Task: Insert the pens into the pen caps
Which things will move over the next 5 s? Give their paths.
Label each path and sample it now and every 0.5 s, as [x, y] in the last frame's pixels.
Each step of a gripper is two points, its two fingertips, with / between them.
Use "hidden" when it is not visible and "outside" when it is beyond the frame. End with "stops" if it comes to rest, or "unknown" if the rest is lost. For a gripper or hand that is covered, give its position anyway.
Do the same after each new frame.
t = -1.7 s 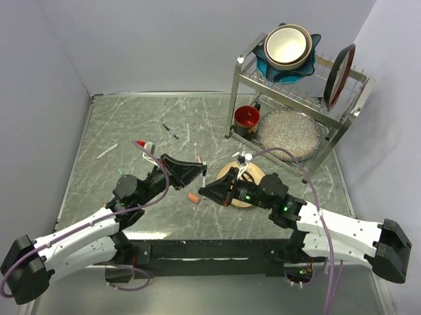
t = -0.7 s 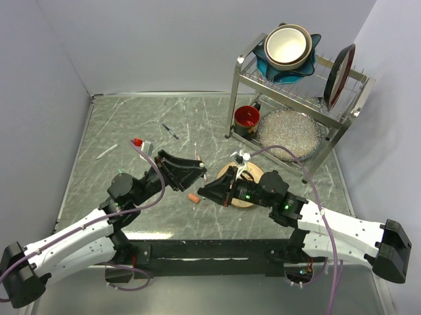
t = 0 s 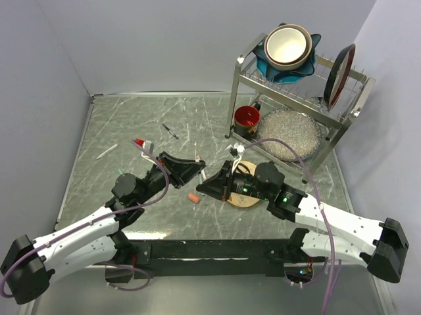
white marker with black end: [203, 177] [200, 173] [198, 168] [200, 167] [200, 170] [199, 172] stops
black marker cap: [200, 165] [195, 160] [193, 154] hidden hidden hidden [195, 165] stops
robot's left gripper: [205, 164]/[205, 165] [197, 161]/[197, 161] [196, 149]/[196, 149] [199, 145]/[199, 145] [199, 157]/[200, 157] [195, 163]/[197, 162] [190, 163]/[198, 160] [168, 134]/[178, 127] [158, 124]/[164, 118] [161, 124]/[165, 120] [161, 128]/[165, 124]
robot's right gripper: [197, 185]/[198, 184] [194, 180]/[195, 179] [194, 170]/[195, 169] [210, 190]/[220, 179] [217, 187]/[228, 176] [221, 187]/[232, 175] [222, 188]/[234, 176] stops

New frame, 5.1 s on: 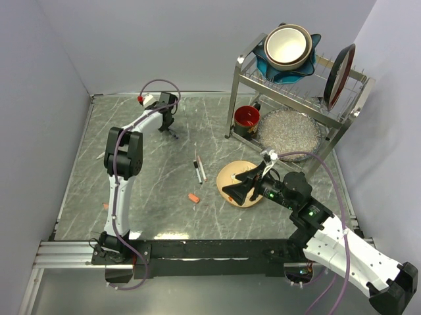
dark blue pen: [170, 131] [166, 135] [177, 149] [188, 163] [193, 165] [195, 163] [210, 162] [225, 165] [230, 168] [234, 169] [236, 168]
robot's left gripper: [161, 128]/[165, 124] [160, 130]/[160, 130] [159, 151]/[159, 151] [187, 153]/[187, 153] [194, 155]/[194, 155] [193, 152]/[196, 151] [168, 127]/[181, 122] [164, 111]/[178, 109] [160, 123]/[170, 117] [165, 129]/[172, 120] [168, 131]/[174, 123]
robot's right gripper: [223, 187]/[236, 176] [224, 187]/[236, 176] [218, 188]/[231, 180] [203, 185]/[212, 180] [192, 177]/[199, 175] [190, 176]/[190, 176] [204, 177]/[205, 177] [218, 181]/[219, 180] [222, 182]/[223, 181] [226, 181]/[227, 180] [227, 181]/[228, 180]

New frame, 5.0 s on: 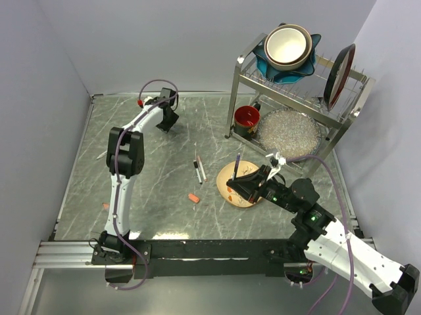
dark blue pen: [236, 168] [237, 168] [239, 168] [240, 169] [239, 169] [229, 172] [211, 181] [198, 184] [192, 183] stops
clear pen cap: [172, 129] hidden hidden hidden hidden hidden hidden [191, 159] stops
robot's left gripper: [168, 131]/[174, 123] [169, 133]/[173, 128] [165, 140]/[169, 137] [163, 141]/[168, 139] [164, 140]/[166, 140] [164, 152]/[164, 152] [184, 162]/[184, 162] [189, 161]/[189, 161] [188, 155]/[188, 155] stops
robot's right gripper: [227, 181]/[228, 180] [228, 181]/[229, 180] [230, 182]/[230, 181] [229, 183]/[230, 182] [229, 183]/[230, 182] [224, 186]/[225, 185] [207, 197]/[208, 196] [194, 199]/[195, 199] [189, 198]/[190, 198] stops

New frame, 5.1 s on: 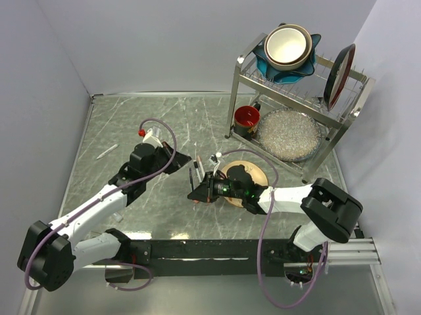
dark blue pen: [191, 180] [191, 179] [192, 178] [193, 177] [193, 177] [194, 175] [194, 169] [195, 170] [196, 170] [192, 169] [186, 170]
clear pen cap: [191, 159] [191, 162] [193, 161] [196, 160] [199, 157] [197, 153] [195, 148] [194, 150] [195, 149] [190, 151] [184, 154]
robot's left gripper: [189, 158]/[189, 158] [190, 161]/[190, 161] [189, 162]/[192, 161] [188, 161]/[196, 161] [190, 155]/[199, 156] [196, 153]/[196, 153] [196, 150]/[196, 150] [195, 152]/[195, 152] [198, 151]/[198, 151] [198, 142]/[198, 142] [176, 144]/[176, 144]
robot's right gripper: [188, 196]/[189, 196] [188, 194]/[189, 194] [188, 190]/[189, 189] [188, 187]/[189, 186] [189, 189]/[190, 189] [190, 191]/[191, 190] [192, 184]/[193, 183] [194, 183]/[196, 182] [194, 182]/[195, 182] [199, 177]/[200, 175] [217, 188]/[225, 178]

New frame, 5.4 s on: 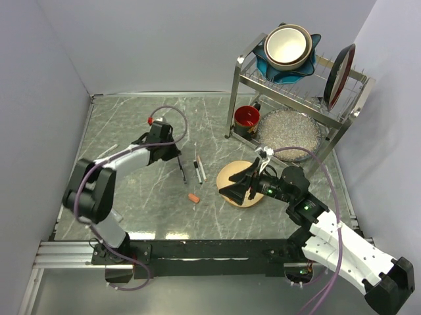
white pen with green tip: [107, 152] [107, 152] [107, 152] [107, 152] [107, 152] [107, 152] [110, 156] [144, 155] [180, 154] [194, 159] [202, 162]
robot's left gripper: [179, 154]/[179, 153] [180, 159]/[184, 157] [150, 143]/[156, 135] [107, 147]/[108, 137] [104, 147]/[104, 139] [108, 156]/[107, 150] [108, 157]/[108, 155] [130, 160]/[130, 158] [180, 153]/[181, 152] [195, 159]/[196, 158] [202, 161]/[203, 161]
robot's right gripper: [220, 189]/[229, 177] [219, 190]/[229, 178] [220, 189]/[229, 178] [221, 188]/[231, 176] [222, 187]/[233, 174] [223, 185]/[234, 173] [223, 185]/[235, 173] [223, 183]/[235, 174] [211, 179]/[224, 173] [202, 176]/[209, 172] [200, 172]/[204, 169]

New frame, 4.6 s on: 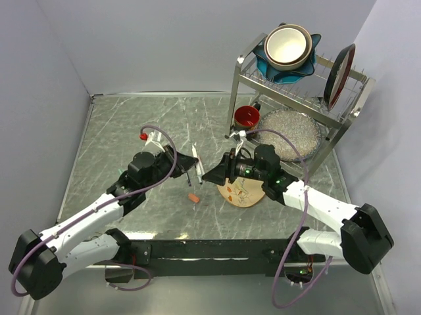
white pen with green tip: [196, 159] [203, 163] [209, 162] [218, 163] [218, 168] [218, 168] [219, 168] [219, 170] [207, 184] [196, 193] [189, 186]
small green pen cap: [120, 172] [120, 172] [120, 172] hidden [120, 172] [120, 172] [120, 172] hidden hidden [180, 161] [182, 162]
robot's left gripper: [196, 159]/[197, 159] [203, 161]/[203, 161] [199, 161]/[209, 159] [141, 150]/[150, 139] [114, 167]/[120, 160] [117, 168]/[121, 163] [118, 171]/[122, 167] [122, 170]/[122, 170] [157, 164]/[157, 164] [178, 155]/[178, 155] [179, 157]/[179, 157]
robot's right gripper: [202, 176]/[209, 172] [200, 171]/[203, 169] [206, 170]/[207, 169] [216, 170]/[217, 169] [215, 175]/[216, 174] [216, 175]/[216, 174] [216, 175]/[217, 175] [218, 176]/[219, 175] [208, 186]/[210, 185] [194, 200]/[196, 200] [188, 193]/[189, 193]

